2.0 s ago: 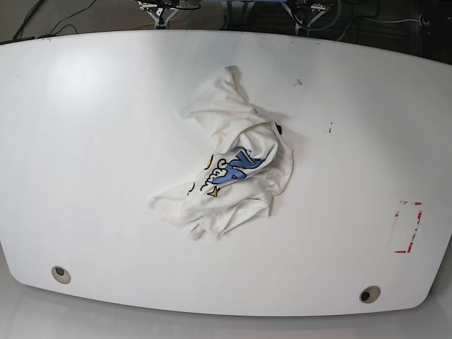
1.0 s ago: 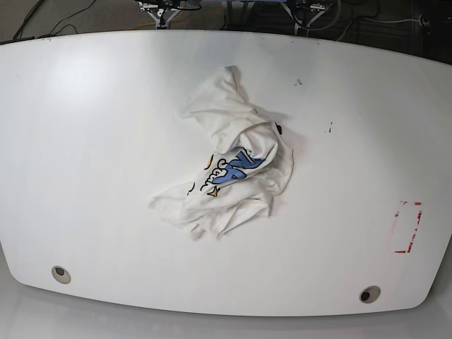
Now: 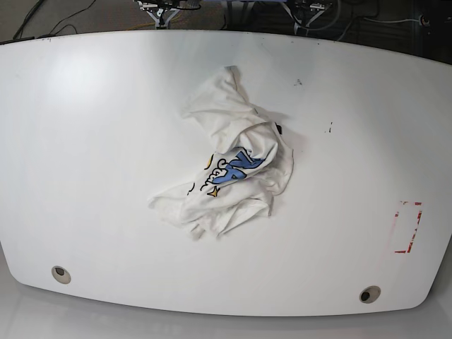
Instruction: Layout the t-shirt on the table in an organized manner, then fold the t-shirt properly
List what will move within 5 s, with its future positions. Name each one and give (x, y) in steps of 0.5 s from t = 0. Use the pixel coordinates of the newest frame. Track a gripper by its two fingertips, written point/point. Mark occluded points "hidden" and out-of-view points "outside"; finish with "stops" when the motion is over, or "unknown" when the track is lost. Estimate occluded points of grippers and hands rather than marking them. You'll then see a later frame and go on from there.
robot's left gripper: (297, 10)/(295, 10) (297, 9)/(295, 9) (297, 12)/(295, 11) (296, 11)/(294, 11) (298, 11)/(296, 11) (298, 10)/(296, 9) (306, 4)/(289, 1) outside outside outside outside
robot's right gripper: (171, 2)/(170, 2) outside (170, 3)/(169, 3) (170, 4)/(169, 4) (180, 1)/(180, 1) (179, 1)/(178, 1) outside outside outside outside outside

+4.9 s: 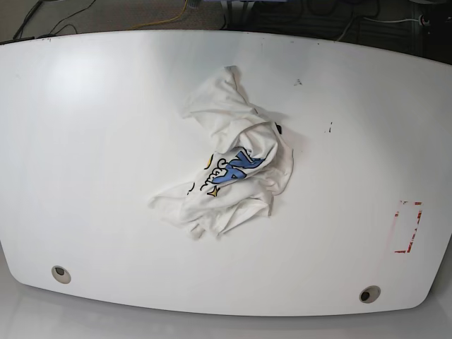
robot's left gripper: outside outside (363, 9)/(340, 3) (374, 24)/(348, 20) (388, 31)/(363, 30) (394, 53)/(369, 53) (396, 74)/(371, 74) (396, 95)/(371, 97) (394, 110)/(371, 112) (387, 116)/(363, 116) (377, 121)/(352, 118)
robot's right gripper: outside outside outside outside (159, 1)/(138, 2) (147, 25)/(126, 25) (126, 50)/(106, 50) (117, 84)/(99, 83) (155, 109)/(139, 108) (194, 121)/(177, 124) (246, 122)/(230, 130)

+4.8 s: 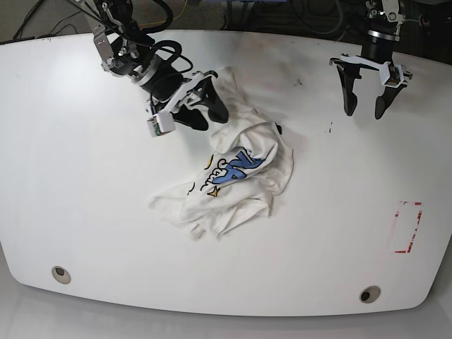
white printed t-shirt: (229, 161) (229, 161) (229, 161) (229, 161) (229, 161) (229, 161) (229, 161) (229, 161) (228, 160) (228, 163) (223, 172)
robot's left gripper: (378, 117)/(353, 115) (378, 120)/(353, 117) (405, 122)/(380, 121) (409, 122)/(384, 121) (409, 122)/(384, 121) (408, 120)/(383, 118) (408, 118)/(383, 116) (408, 117)/(383, 116) (408, 116)/(383, 115) (407, 112)/(382, 111) (406, 109)/(382, 108)
robot's right gripper: (223, 121)/(207, 127) (265, 120)/(249, 132) (270, 107)/(257, 125) (256, 115)/(243, 133) (256, 119)/(243, 136) (257, 128)/(244, 146) (260, 104)/(249, 122) (258, 106)/(247, 124) (249, 113)/(247, 118) (258, 116)/(257, 118) (255, 132)/(253, 134)

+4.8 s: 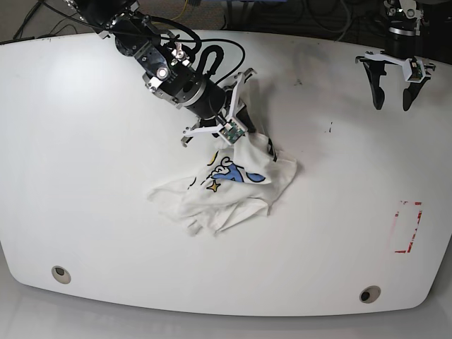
white printed t-shirt: (227, 168) (216, 177) (204, 186) (186, 194) (179, 207) (191, 237) (208, 275) (207, 284) (206, 293) stops
robot's left gripper: (406, 109)/(382, 108) (406, 109)/(382, 108) (405, 110)/(380, 108) (370, 132)/(344, 124) (357, 144)/(330, 134) (358, 155)/(331, 144) (346, 190)/(319, 178) (346, 204)/(318, 192) (313, 206)/(286, 190) (249, 196)/(227, 180) (265, 213)/(240, 200)
robot's right gripper: (252, 130)/(250, 132) (253, 143)/(250, 145) (185, 182)/(183, 183) (130, 206)/(128, 206) (143, 227)/(141, 227) (158, 290)/(156, 290) outside outside outside outside outside

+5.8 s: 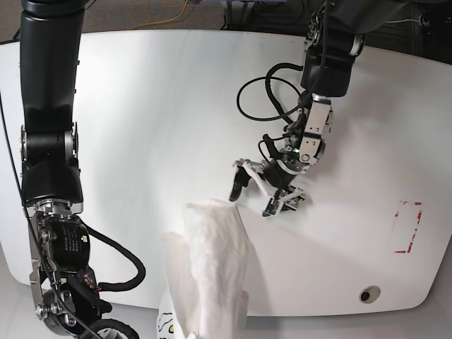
white printed t-shirt: (208, 294) (211, 295) (214, 297) (215, 301) (220, 303) (229, 304) (234, 302) (235, 300) (225, 279) (218, 273) (214, 270)
robot's left gripper: (262, 216)/(234, 203) (240, 213)/(213, 198) (241, 223)/(213, 210) (242, 220)/(218, 209) (238, 218)/(223, 211) (235, 226)/(221, 219) (231, 222)/(227, 220) (239, 224)/(236, 223) (284, 225)/(281, 224) (331, 228)/(328, 227) (298, 226)/(263, 210)

